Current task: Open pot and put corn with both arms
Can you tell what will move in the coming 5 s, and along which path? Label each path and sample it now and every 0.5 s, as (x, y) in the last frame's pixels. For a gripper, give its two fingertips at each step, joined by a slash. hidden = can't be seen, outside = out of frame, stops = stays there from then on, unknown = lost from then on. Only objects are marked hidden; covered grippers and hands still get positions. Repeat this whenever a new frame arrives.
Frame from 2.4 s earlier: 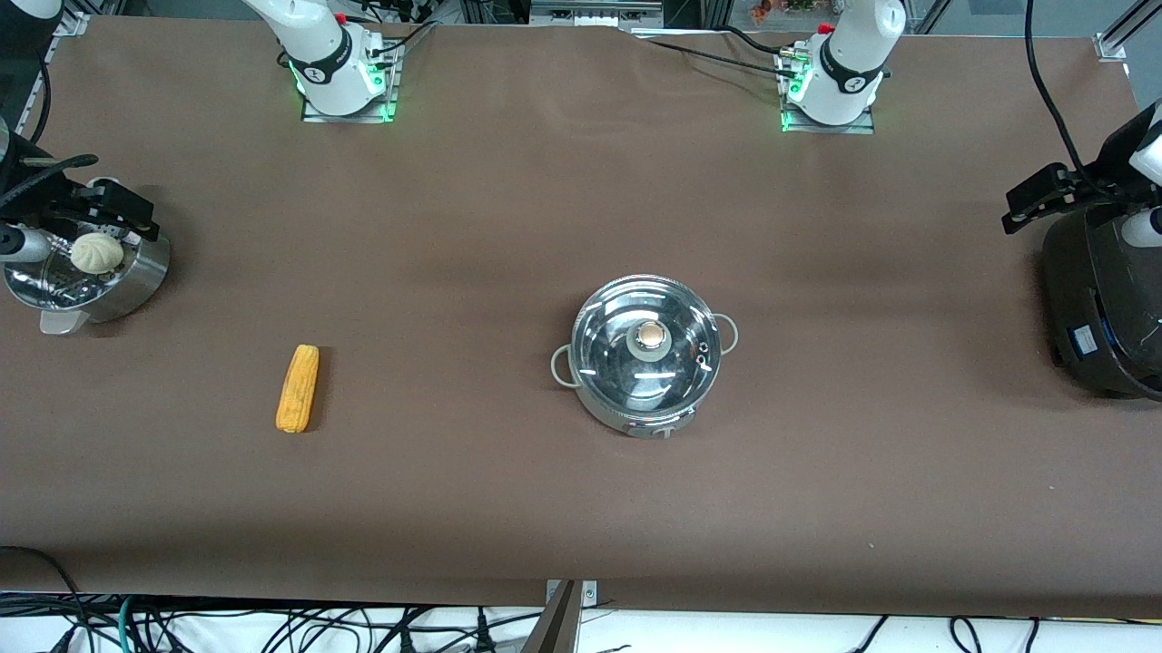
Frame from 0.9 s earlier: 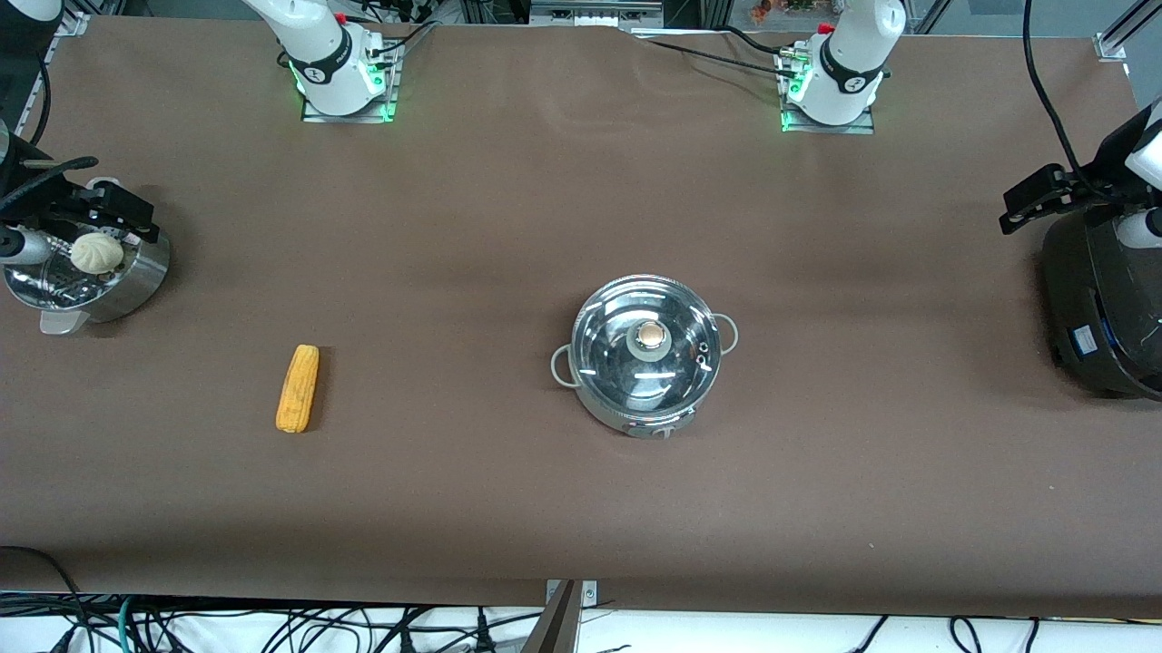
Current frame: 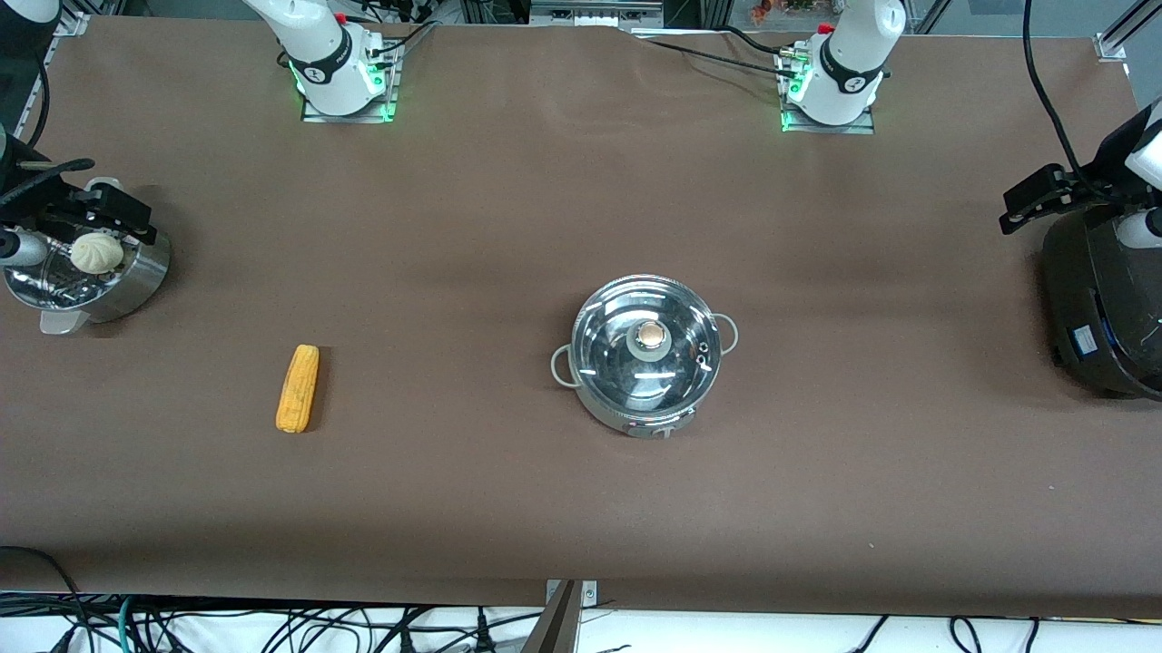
yellow corn cob: (298, 388) (298, 388) (298, 388) (298, 388) (298, 388) (298, 388) (298, 388) (298, 388) (298, 388) (291, 389) (268, 388)
robot's left gripper: (1005, 226)/(1084, 222) (1005, 226)/(1084, 222) (992, 235)/(1069, 233) (985, 243)/(1060, 240) (937, 251)/(1007, 249) (796, 274)/(860, 272) (686, 319)/(744, 307) (644, 340)/(698, 325) (619, 343)/(671, 327) (627, 347)/(675, 332) (634, 346)/(667, 335)
robot's right gripper: (75, 237)/(149, 239) (108, 288)/(177, 289) (183, 343)/(241, 344) (229, 371)/(281, 371) (253, 378)/(303, 376) (260, 386)/(309, 385) (271, 394)/(319, 392) (275, 397)/(322, 396) (284, 398)/(307, 398) (282, 398)/(304, 398) (251, 398)/(275, 398)

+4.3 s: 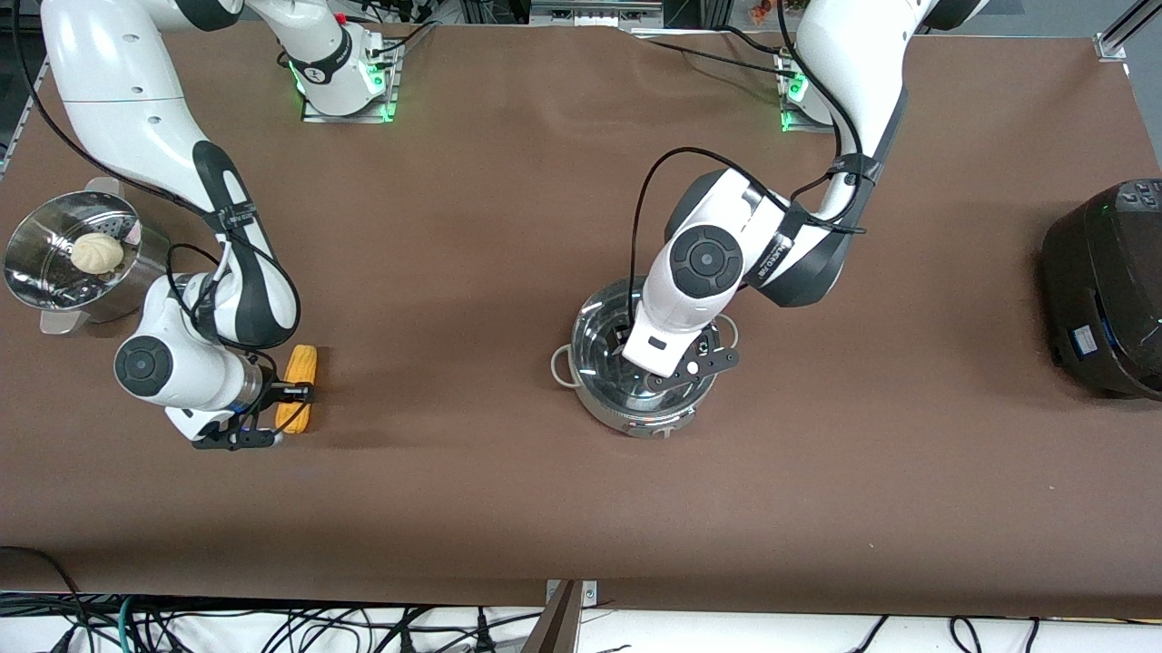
yellow corn cob: (298, 388) (280, 390) (243, 385) (239, 383) (268, 376) (395, 358) (511, 344) (577, 339) (603, 349) (624, 347) (632, 349)
glass pot lid with knob: (646, 343) (646, 343) (646, 343) (658, 339) (688, 336) (777, 329) (887, 291) (897, 304) (872, 330) (855, 348) (852, 350)
robot's left gripper: (624, 346)/(676, 330) (631, 347)/(672, 333) (635, 346)/(663, 337) (636, 344)/(664, 336) (672, 336)/(702, 326) (775, 328)/(808, 323) (894, 282)/(928, 281) (896, 297)/(926, 296) (868, 325)/(895, 325) (853, 345)/(877, 344) (850, 346)/(889, 345)
robot's right gripper: (284, 398)/(306, 398) (267, 401)/(290, 400) (228, 396)/(254, 395) (219, 392)/(245, 391) (239, 392)/(264, 391) (389, 370)/(408, 369) (505, 356)/(524, 351) (563, 353)/(579, 348) (598, 362)/(613, 359) (619, 356)/(634, 353) (625, 357)/(645, 353)

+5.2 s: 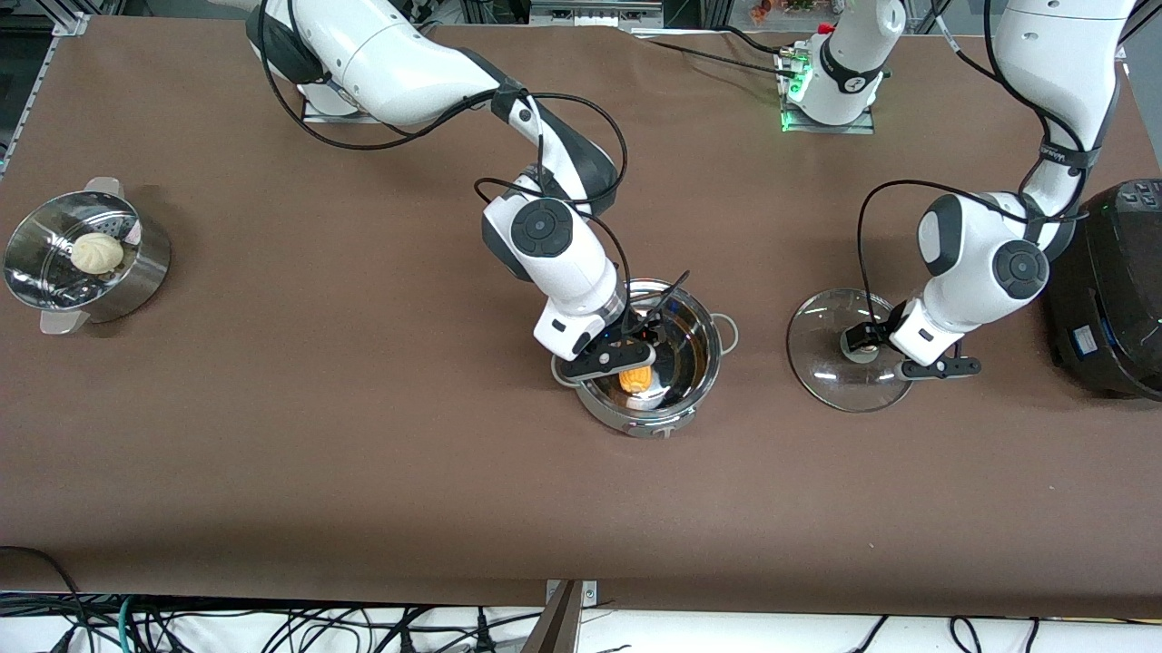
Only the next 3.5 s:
robot's left gripper: (854, 348)/(897, 346) (903, 333)/(957, 331) (1002, 268)/(1070, 265) (1037, 255)/(1113, 250) (1040, 255)/(1118, 249) (1012, 257)/(1089, 249) (993, 256)/(1070, 249) (990, 256)/(1067, 247)
robot's right gripper: (616, 359)/(651, 351) (581, 361)/(636, 350) (405, 378)/(468, 373) (251, 369)/(315, 370) (143, 315)/(211, 320) (94, 261)/(161, 274) (76, 230)/(148, 237) (88, 234)/(159, 238)

